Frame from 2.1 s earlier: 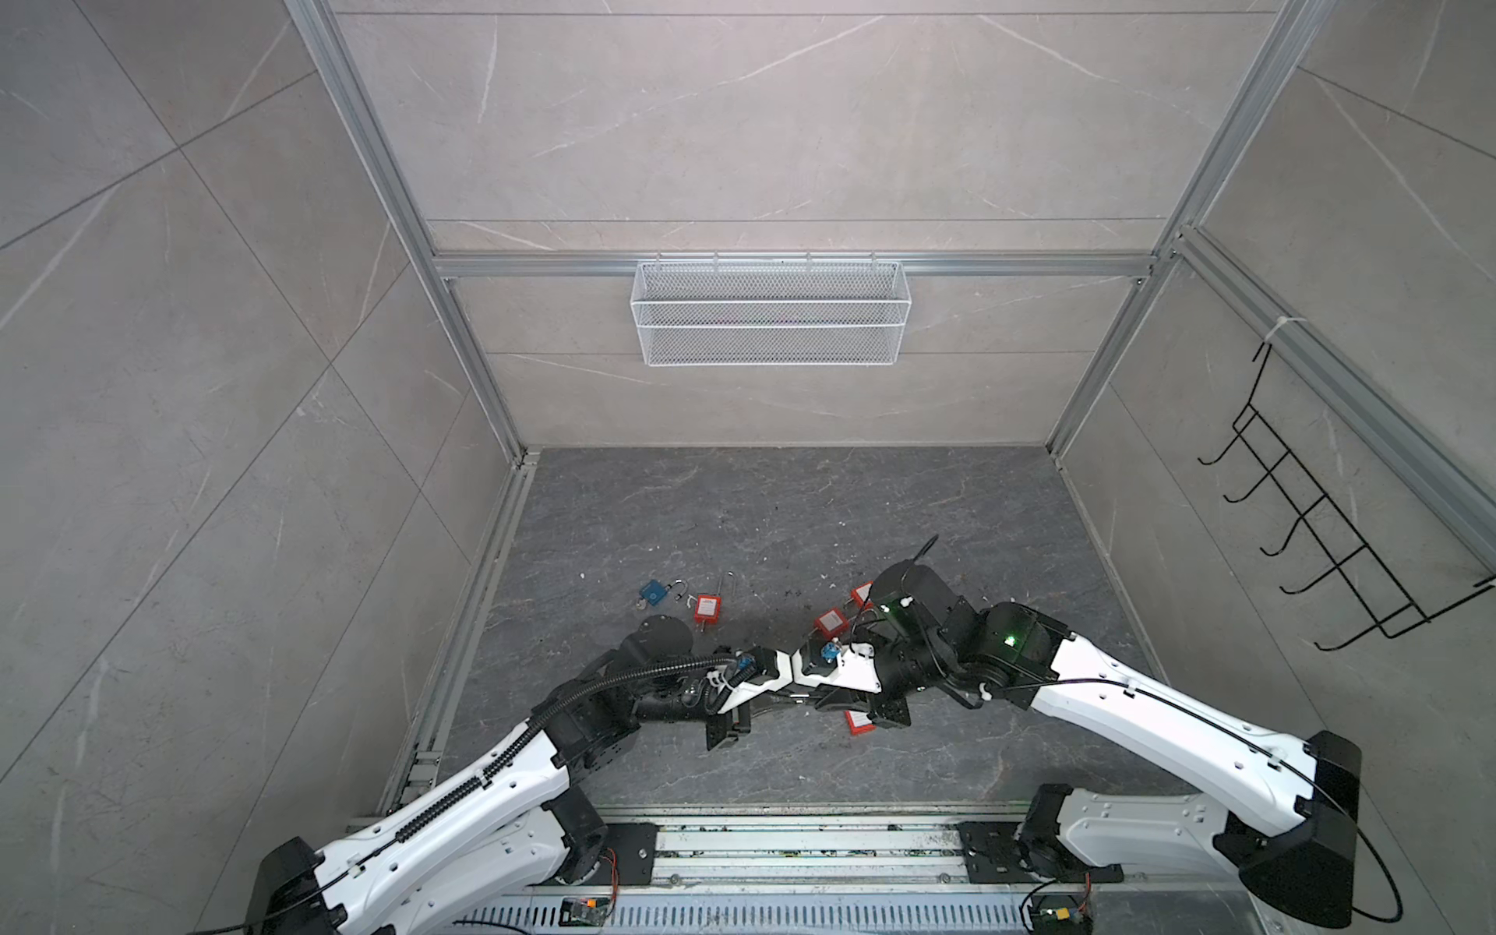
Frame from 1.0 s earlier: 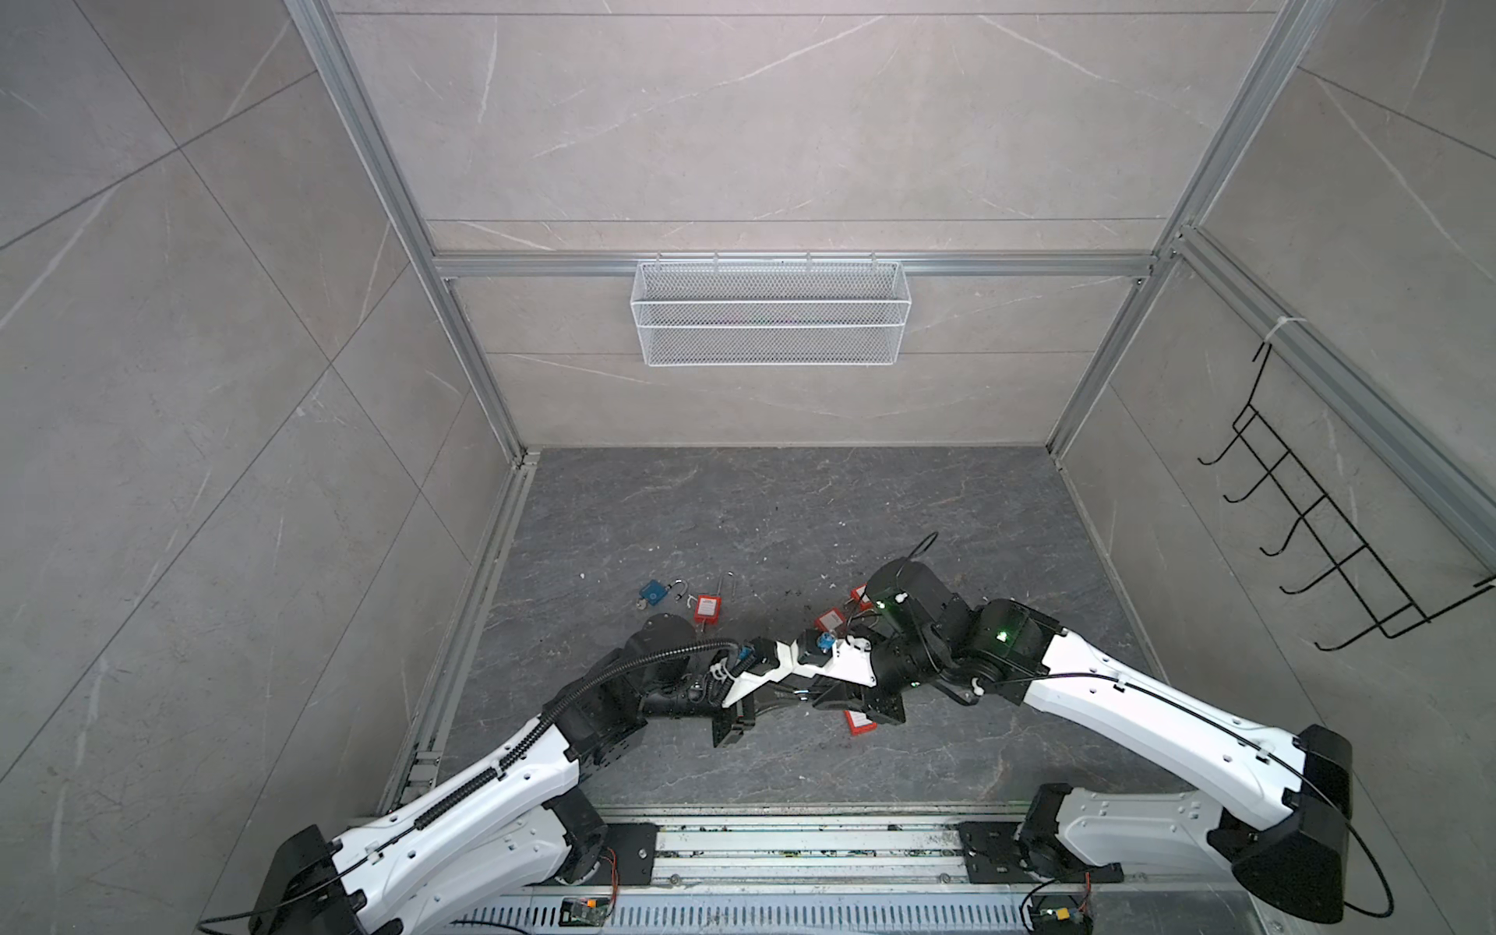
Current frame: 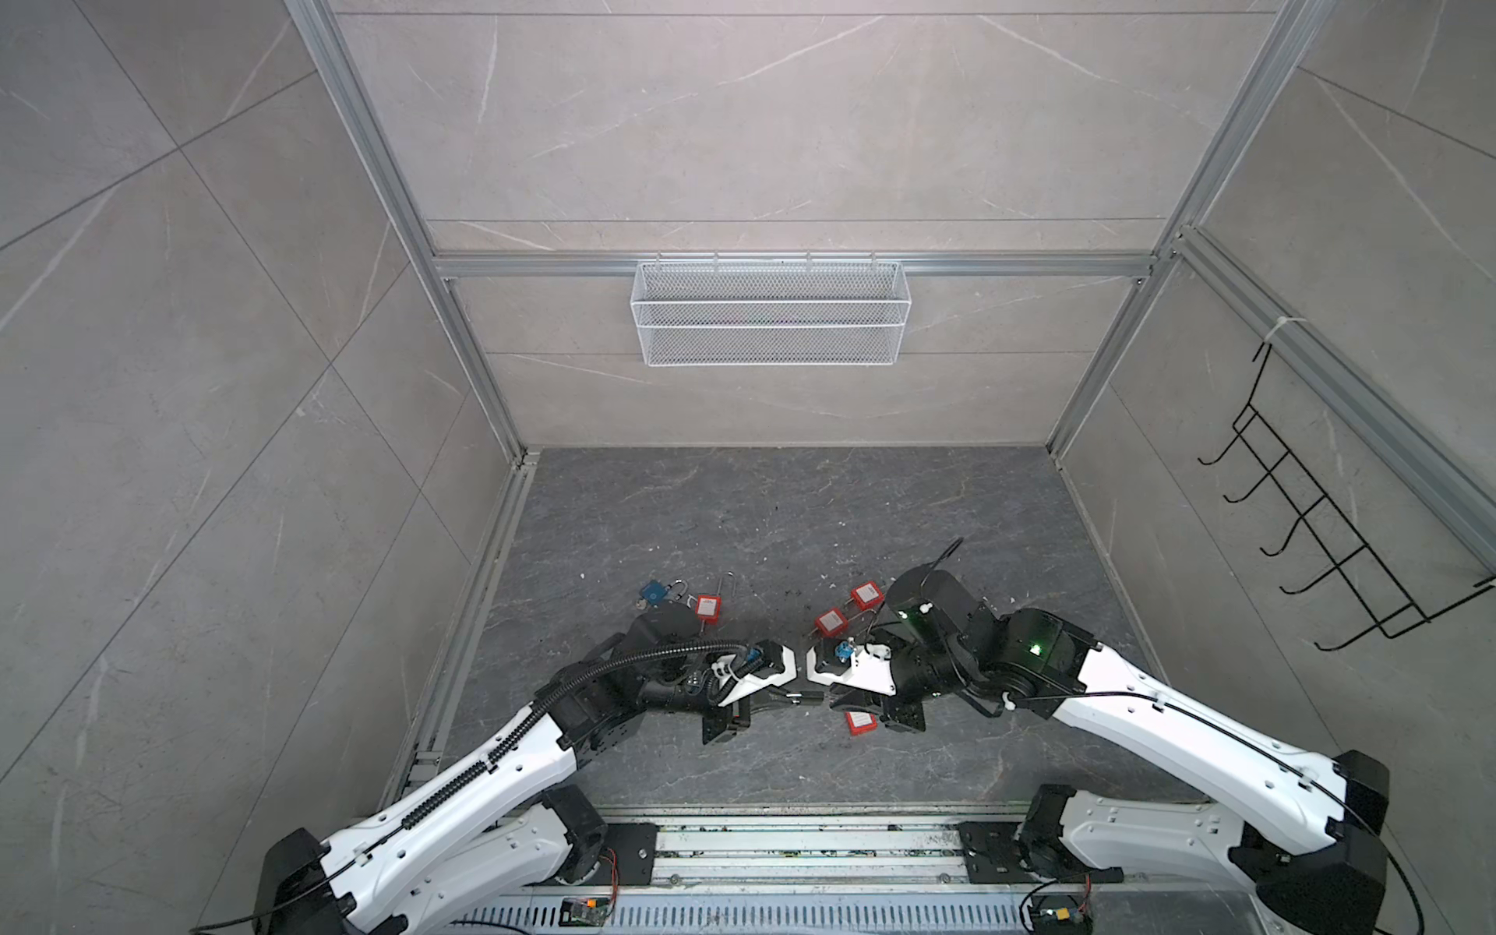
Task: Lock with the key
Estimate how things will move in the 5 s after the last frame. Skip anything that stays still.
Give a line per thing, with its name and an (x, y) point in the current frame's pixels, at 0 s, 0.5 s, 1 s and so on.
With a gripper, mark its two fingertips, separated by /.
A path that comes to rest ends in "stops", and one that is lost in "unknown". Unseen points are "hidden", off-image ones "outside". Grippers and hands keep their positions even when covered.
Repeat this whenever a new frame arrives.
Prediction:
black padlock: (806, 697) (806, 697) (806, 697) (804, 701) (796, 713) (792, 724) stops
robot's left gripper: (788, 697)/(789, 700) (789, 698)/(789, 701) (789, 698)/(789, 700) (787, 698)/(787, 701) (783, 710)/(783, 712) (779, 718)/(779, 719) (780, 724)/(780, 725) (785, 710)/(786, 720) (781, 664)/(785, 681) (720, 628)/(735, 642) (692, 632)/(715, 646)
robot's right gripper: (834, 707)/(833, 694) (828, 700)/(827, 689) (829, 699)/(829, 699) (868, 707)/(868, 707) (889, 682)/(889, 682) (890, 677)/(890, 677) (895, 666)/(895, 666) (897, 674)/(897, 674) (897, 686)/(897, 686) (831, 729)/(831, 729) (808, 727)/(808, 727)

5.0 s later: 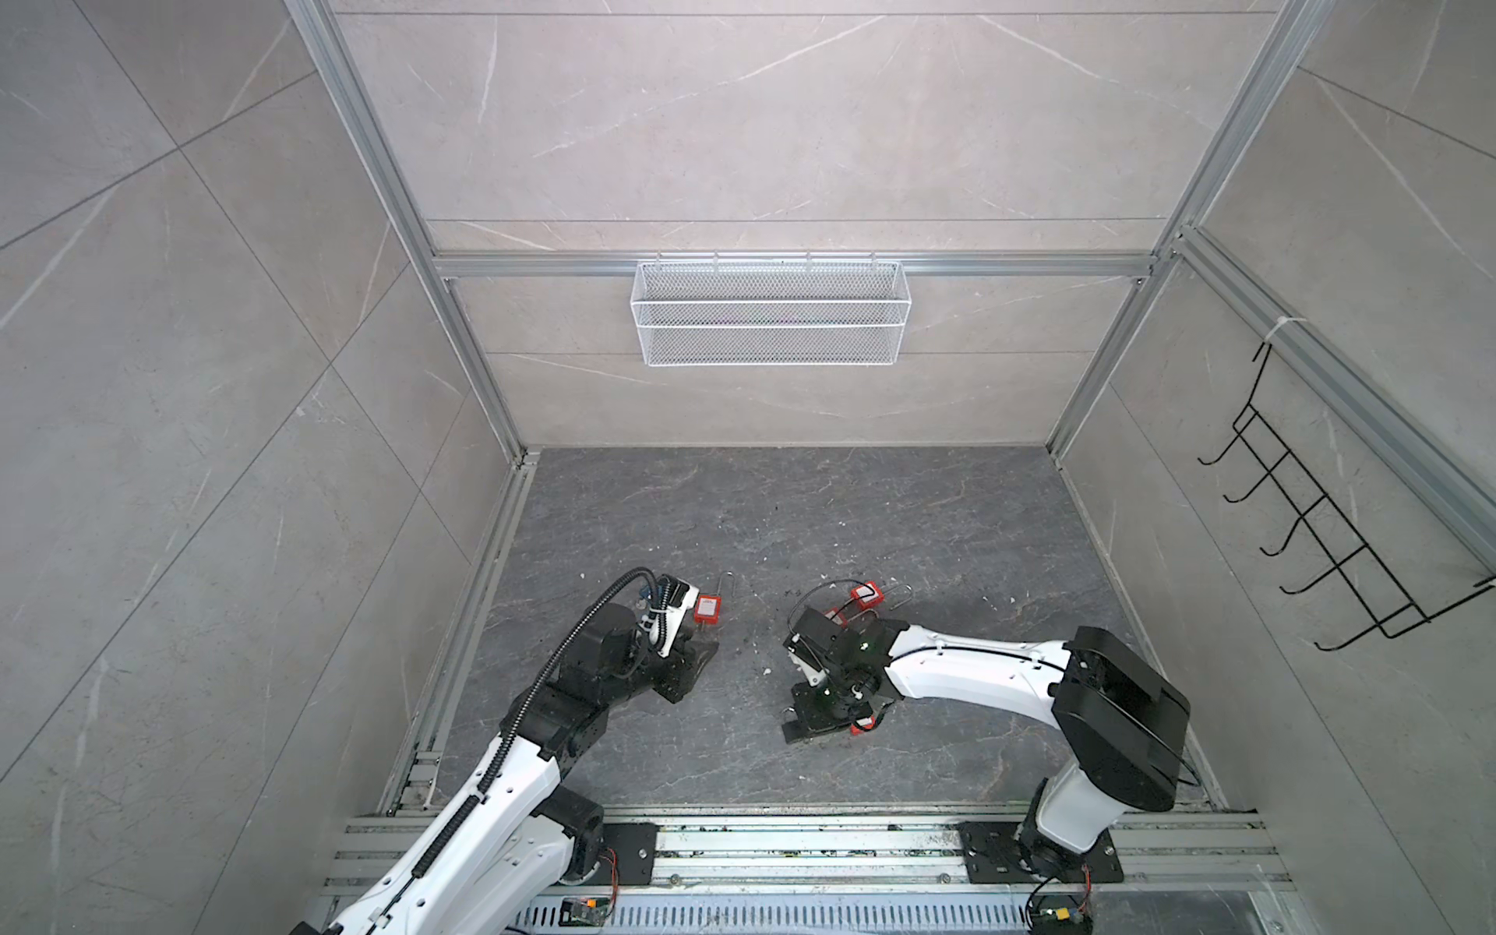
red padlock: (830, 624) hidden hidden (829, 625) (827, 627) (825, 629) (830, 633) (827, 636) (812, 654) (806, 666) (809, 671)
robot's left gripper: (692, 632)/(715, 646) (695, 632)/(720, 645) (698, 622)/(723, 635) (703, 605)/(728, 617) (703, 610)/(727, 622) (700, 608)/(725, 622) (699, 608)/(724, 622) (695, 610)/(720, 623) (669, 607)/(697, 616) stops
robot's right gripper: (808, 727)/(808, 727) (804, 720)/(821, 716) (820, 641)/(874, 639) (835, 589)/(882, 610) (821, 606)/(857, 630) (822, 616)/(849, 636) (828, 623)/(848, 638) (825, 625)/(846, 636) (785, 639)/(808, 632) (793, 670)/(811, 655) (790, 676)/(818, 651)

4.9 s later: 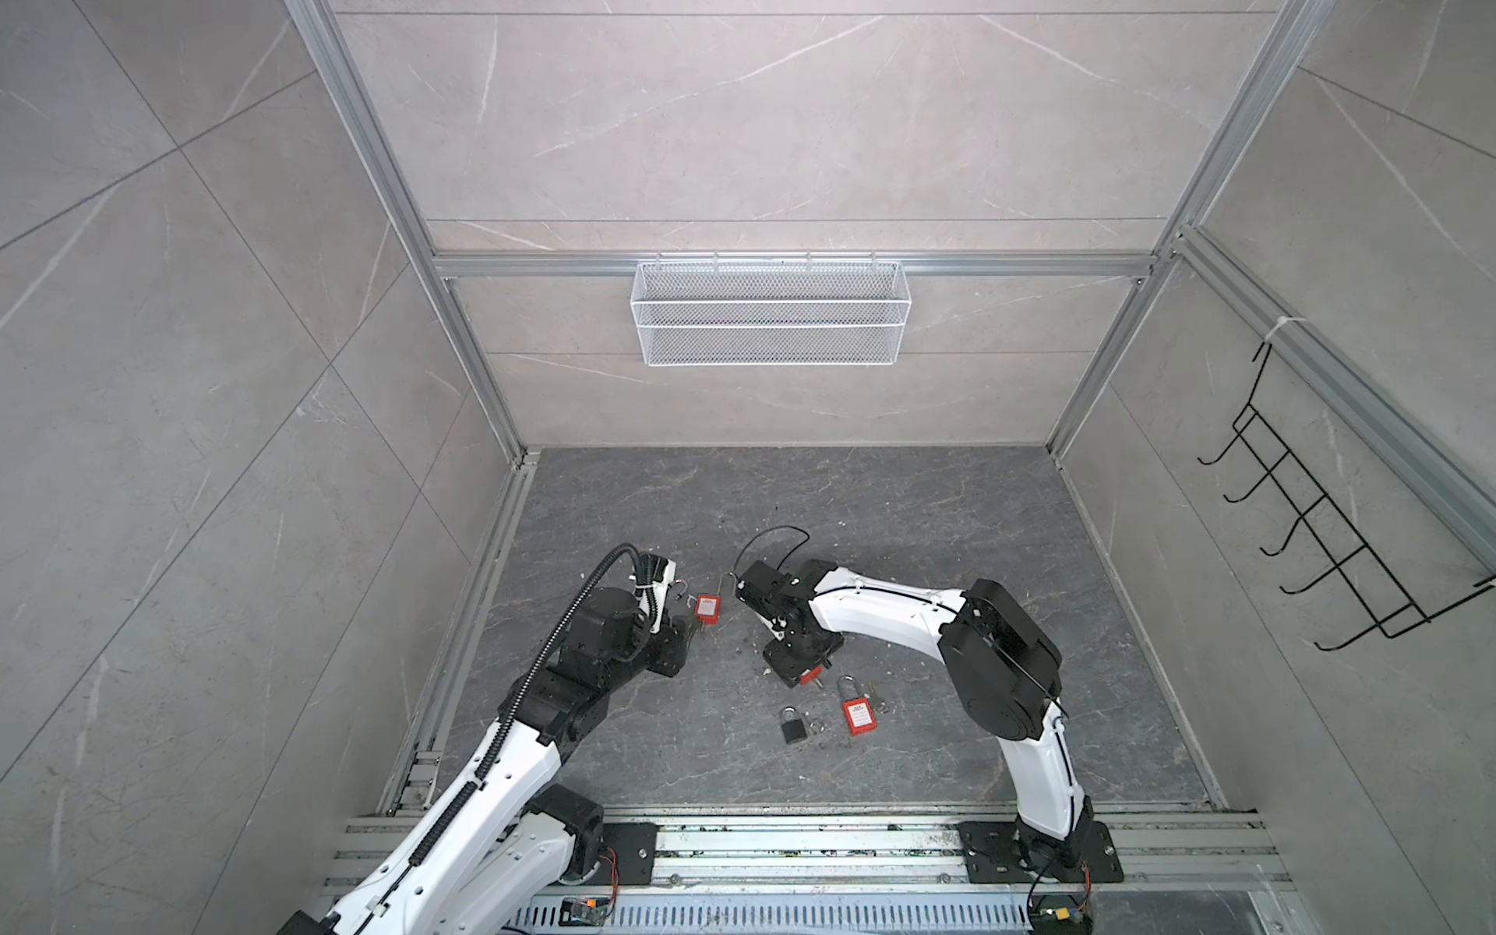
robot's left gripper: (667, 612)/(696, 620) (672, 608)/(700, 617) (684, 607)/(710, 621) (735, 617)/(747, 648) (768, 631)/(771, 659) (782, 647)/(782, 660) (787, 652)/(788, 662) (789, 656)/(789, 658) (789, 655)/(789, 657) (791, 667)/(792, 669) (797, 673)/(797, 675)
robot's right gripper: (790, 677)/(818, 652) (791, 676)/(812, 658) (794, 664)/(810, 648) (816, 663)/(821, 637) (826, 681)/(828, 654) (828, 689)/(829, 662) (830, 693)/(830, 665) (830, 693)/(829, 659) (847, 682)/(847, 639) (840, 686)/(839, 661) (838, 692)/(837, 678)

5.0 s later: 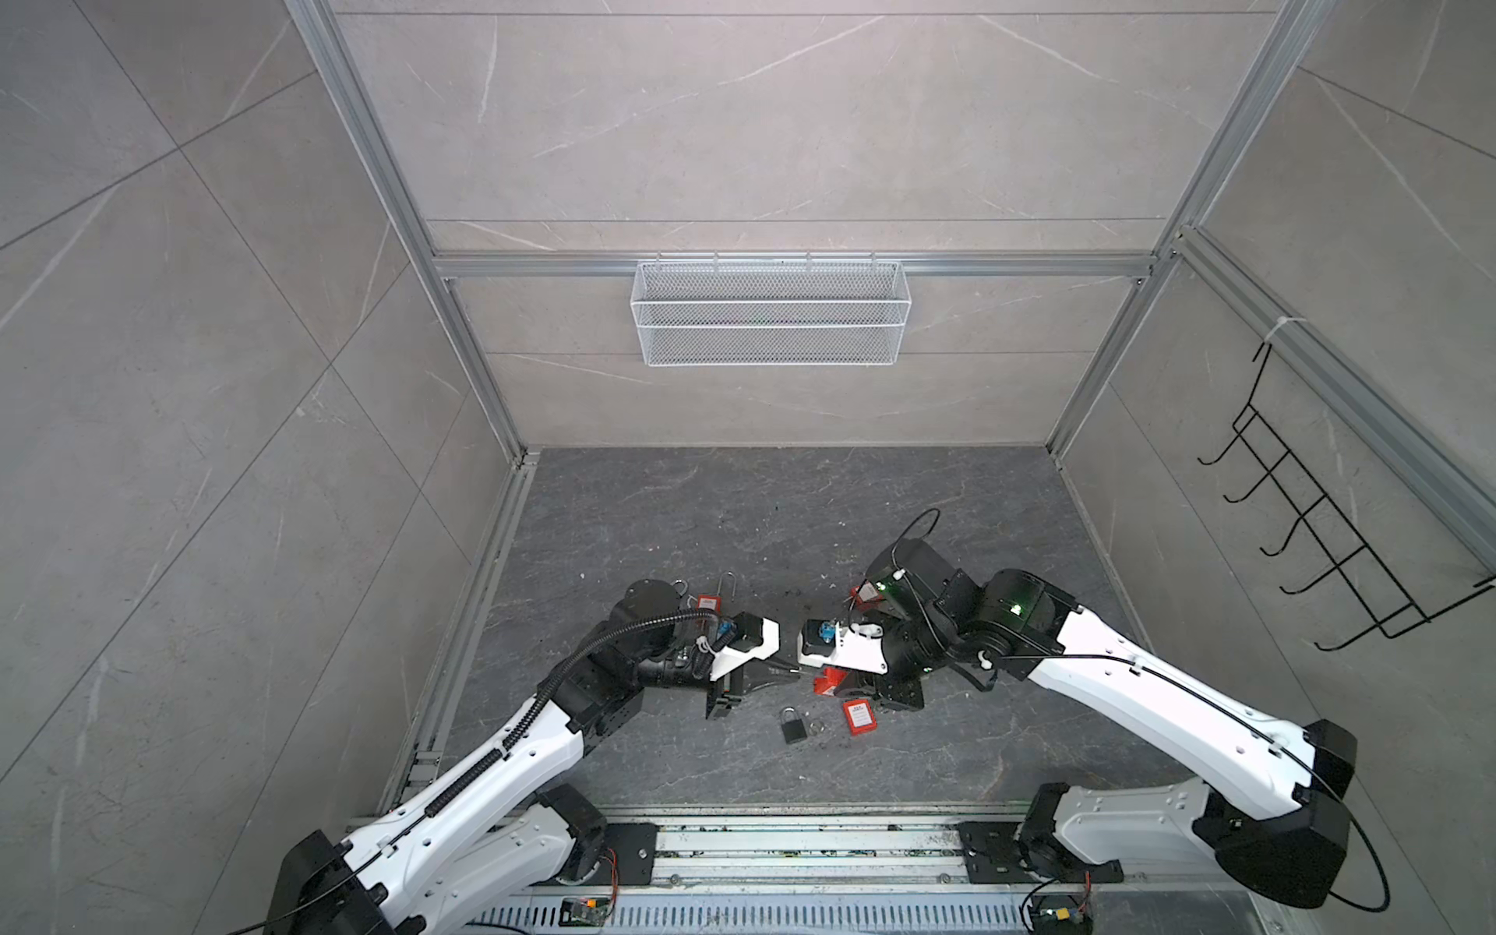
robot's right gripper: (838, 692)/(837, 678) (839, 689)/(839, 675) (843, 685)/(843, 671) (847, 691)/(847, 677) (845, 697)/(845, 680) (860, 694)/(862, 650) (855, 699)/(857, 665) (851, 706)/(852, 672) (852, 686)/(856, 654) (866, 694)/(868, 661) (860, 696)/(859, 680)

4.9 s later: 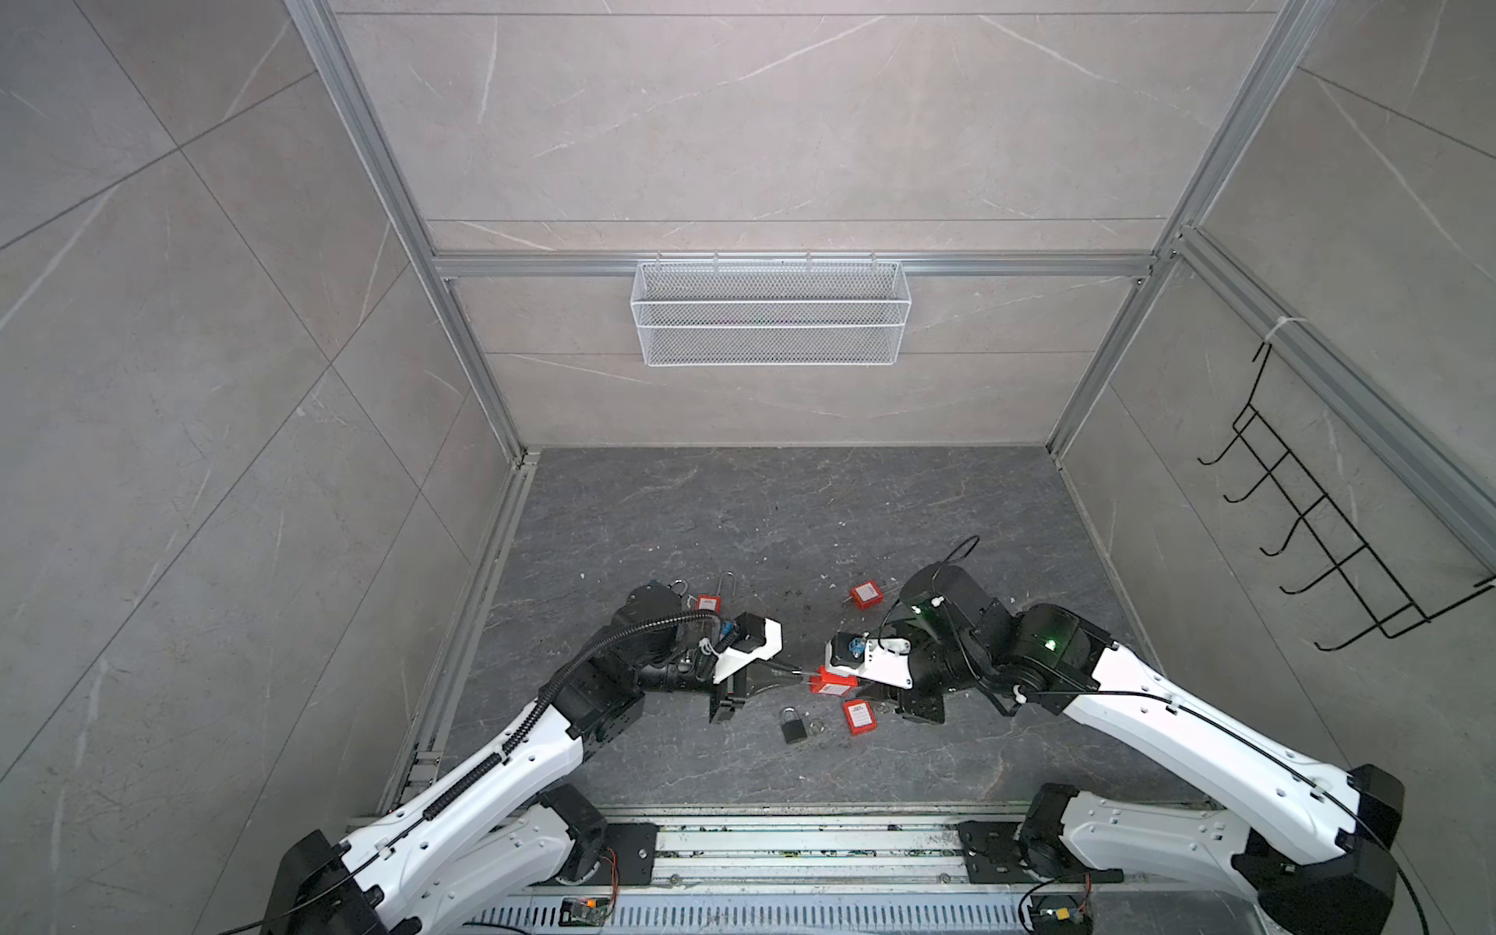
red padlock: (827, 680) (823, 688) (824, 691) (821, 690) (798, 698) (754, 725) (734, 743) (731, 748) (735, 740) stops
robot's left gripper: (800, 675)/(800, 677) (796, 684)/(796, 686) (797, 683)/(797, 685) (796, 684)/(796, 686) (786, 678)/(786, 680) (740, 708)/(740, 710) (721, 732)/(721, 733) (727, 733)/(727, 734) (731, 711)/(732, 715) (736, 674)/(737, 694) (688, 609)/(706, 629)
robot's right gripper: (860, 695)/(860, 678) (859, 695)/(858, 691) (856, 700)/(856, 690) (857, 700)/(856, 700) (878, 700)/(878, 700) (877, 681)/(878, 681) (869, 680)/(869, 679) (869, 679)/(869, 679) (866, 678)/(866, 677) (864, 675)/(864, 674) (805, 694)/(805, 694)

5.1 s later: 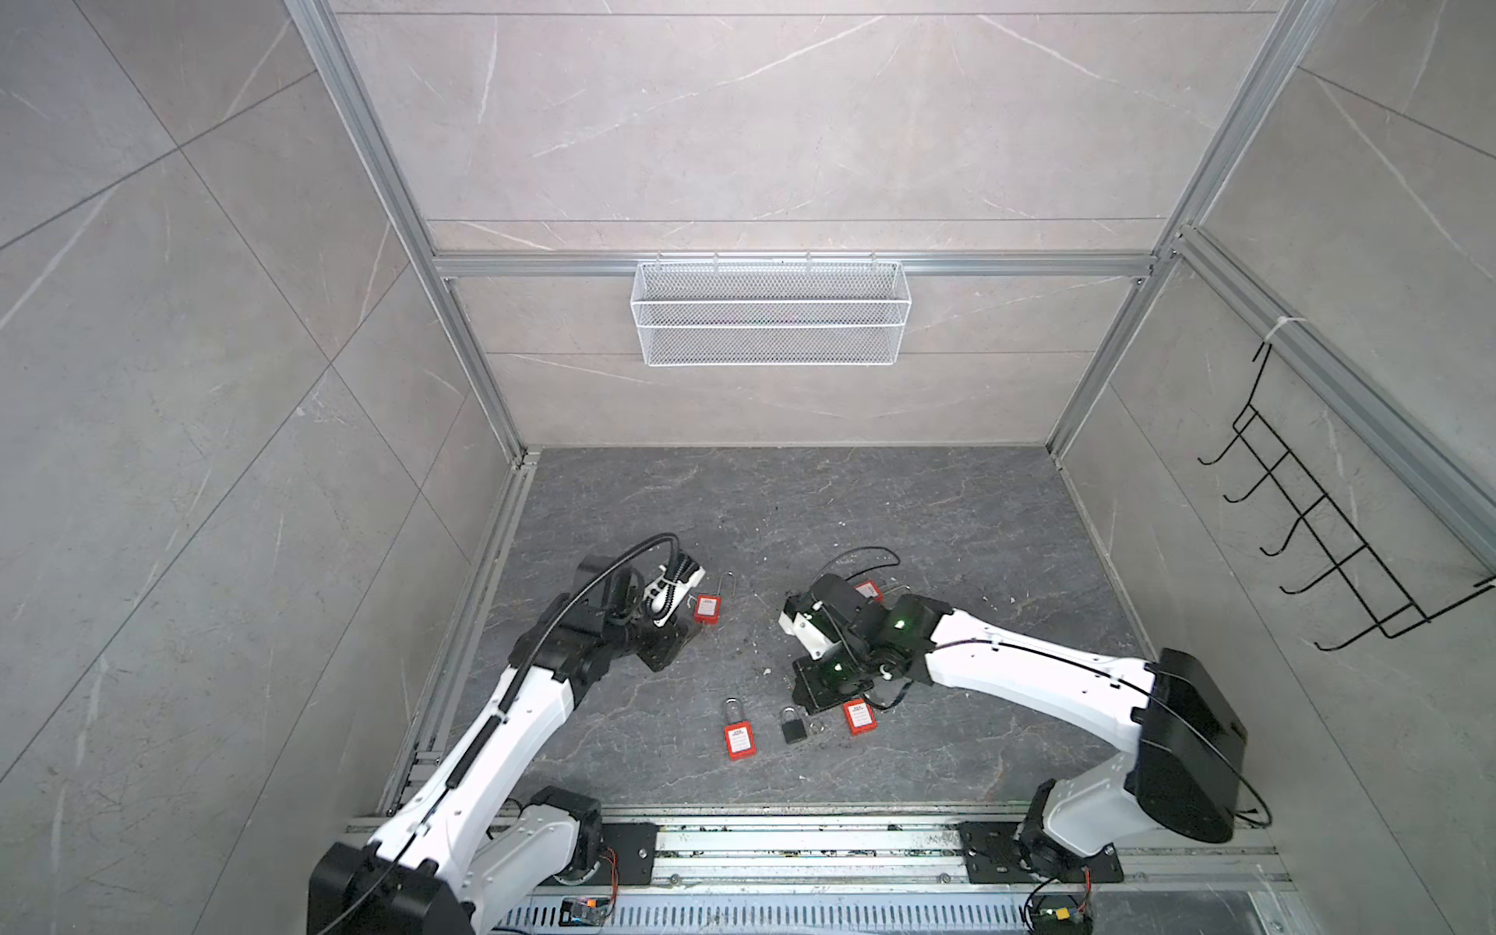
red padlock: (706, 608) (706, 608) (706, 608) (706, 608) (706, 608) (706, 609) (706, 612) (717, 622) (726, 638) stops
robot's left gripper: (678, 609)/(699, 629) (658, 613)/(685, 624) (656, 614)/(684, 625) (663, 620)/(692, 632) (672, 597)/(704, 604) (684, 601)/(717, 607) (694, 606)/(716, 610) (702, 621)/(724, 619) (706, 634)/(737, 625) (612, 580)/(648, 565) (619, 595)/(654, 585)
robot's right gripper: (797, 699)/(797, 699) (774, 719)/(774, 719) (766, 727)/(767, 727) (762, 724)/(777, 719) (790, 677)/(822, 664) (828, 671)/(873, 653) (832, 678)/(875, 659) (833, 677)/(875, 659) (824, 681)/(866, 662) (736, 647)/(775, 633) (704, 644)/(741, 633)

